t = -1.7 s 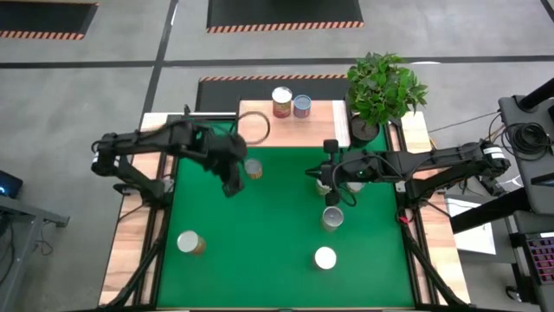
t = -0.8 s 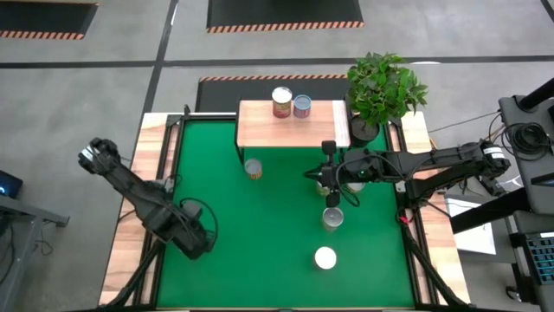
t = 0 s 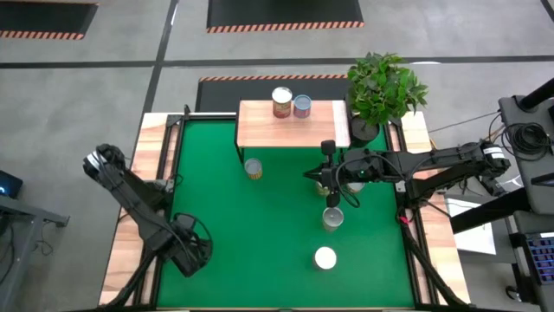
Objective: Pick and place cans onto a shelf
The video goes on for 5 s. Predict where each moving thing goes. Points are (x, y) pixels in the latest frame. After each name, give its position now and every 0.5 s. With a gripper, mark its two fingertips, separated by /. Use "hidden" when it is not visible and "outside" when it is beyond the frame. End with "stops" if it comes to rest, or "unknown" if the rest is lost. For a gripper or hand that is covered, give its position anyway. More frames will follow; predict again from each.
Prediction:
tall orange-red can: hidden hidden hidden hidden hidden (207, 222) (225, 196) (230, 186) (243, 187) (259, 195) (275, 204)
robot's left gripper: (176, 243)/(198, 250) (174, 243)/(196, 250) (175, 242)/(195, 248) (177, 241)/(194, 247) (181, 235)/(198, 239) (188, 225)/(205, 230) (214, 191)/(230, 199) (218, 183)/(234, 192) (227, 177)/(242, 187) (240, 162)/(252, 173) (254, 195)/(264, 207)
robot's right gripper: (302, 174)/(302, 174) (302, 174)/(302, 174) (302, 174)/(302, 174) (302, 174)/(302, 174) (303, 174)/(303, 174) (303, 174)/(303, 174) (310, 173)/(310, 173) (313, 173)/(313, 173) stops

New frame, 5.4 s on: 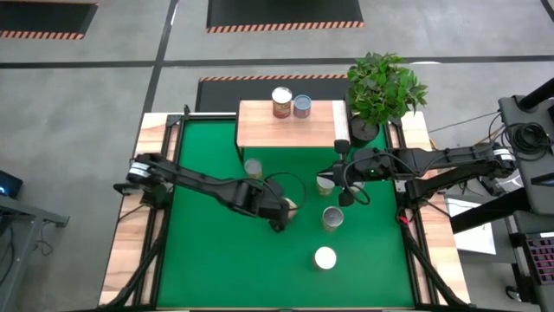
tall orange-red can: (284, 211) (288, 218) (289, 214) (290, 211) (289, 195) (281, 145) (278, 132) stops
robot's left gripper: (268, 199)/(280, 213) (277, 204)/(291, 220) (283, 209)/(296, 225) (282, 210)/(293, 225) (284, 187)/(295, 202) (276, 134)/(293, 144) (270, 124)/(286, 133) (270, 123)/(286, 131) (270, 124)/(287, 133) (269, 123)/(289, 134) (263, 121)/(285, 131)

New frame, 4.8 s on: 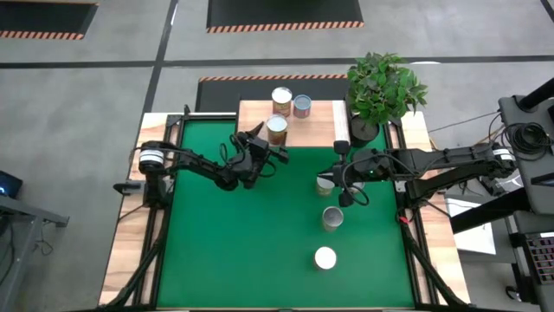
robot's left gripper: (264, 122)/(285, 132) (260, 119)/(282, 130) (269, 149)/(276, 162) (267, 139)/(267, 139) (273, 135)/(273, 135) (274, 134)/(274, 134) (281, 135)/(281, 135) (284, 130)/(284, 130) (284, 130)/(284, 130) (281, 137)/(281, 137) (245, 138)/(245, 138)
robot's right gripper: (317, 175)/(317, 175) (317, 175)/(317, 175) (317, 175)/(317, 175) (316, 174)/(316, 174) (316, 174)/(316, 174) (316, 174)/(316, 174) (316, 174)/(316, 174) (316, 174)/(316, 174) (316, 174)/(316, 174) (316, 162)/(316, 162) (297, 148)/(297, 148)

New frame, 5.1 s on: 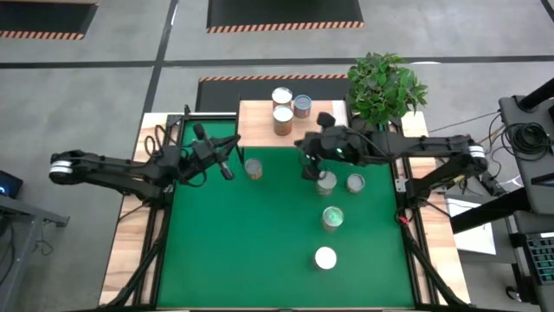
robot's right gripper: (294, 142)/(294, 142) (280, 128)/(280, 128) (283, 122)/(283, 122) (292, 122)/(292, 122) (299, 109)/(299, 109) (294, 111)/(294, 111) (295, 112)/(295, 112) (298, 162)/(298, 162) (323, 177)/(323, 177) (328, 182)/(331, 174) (331, 190)/(339, 171)

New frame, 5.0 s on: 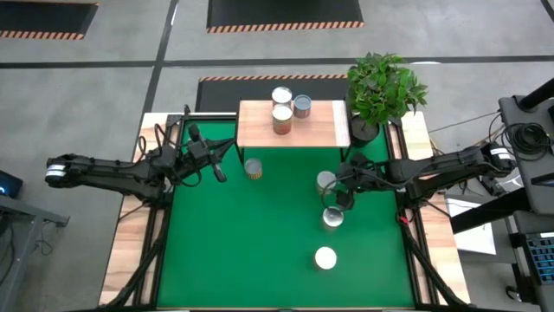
green-labelled can: (325, 183) (325, 183) (325, 183) (320, 179) (314, 175) (295, 159) (284, 146) (284, 138) (285, 135) stops
robot's right gripper: (331, 190)/(339, 171) (327, 192)/(335, 173) (322, 191)/(329, 173) (322, 190)/(328, 176) (311, 181)/(318, 166) (289, 164)/(295, 147) (280, 147)/(290, 133) (282, 141)/(292, 128) (281, 139)/(294, 124) (282, 135)/(295, 120) (295, 135)/(308, 120)

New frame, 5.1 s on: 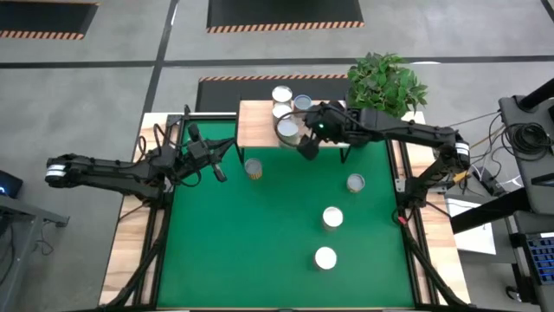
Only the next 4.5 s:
robot's left gripper: (234, 139)/(234, 139) (234, 139)/(234, 139) (234, 139)/(234, 139) (234, 139)/(234, 139) (234, 139)/(234, 139) (234, 139)/(234, 139) (234, 139)/(234, 139) (234, 139)/(234, 139) (239, 148)/(239, 148) (245, 168)/(245, 168)
robot's right gripper: (300, 135)/(311, 121) (307, 128)/(309, 126) (301, 131)/(301, 131) (296, 129)/(296, 129) (296, 129)/(296, 129) (294, 129)/(294, 129) (299, 136)/(299, 136) (318, 192)/(318, 192) (342, 205)/(342, 205) (346, 214)/(346, 214)

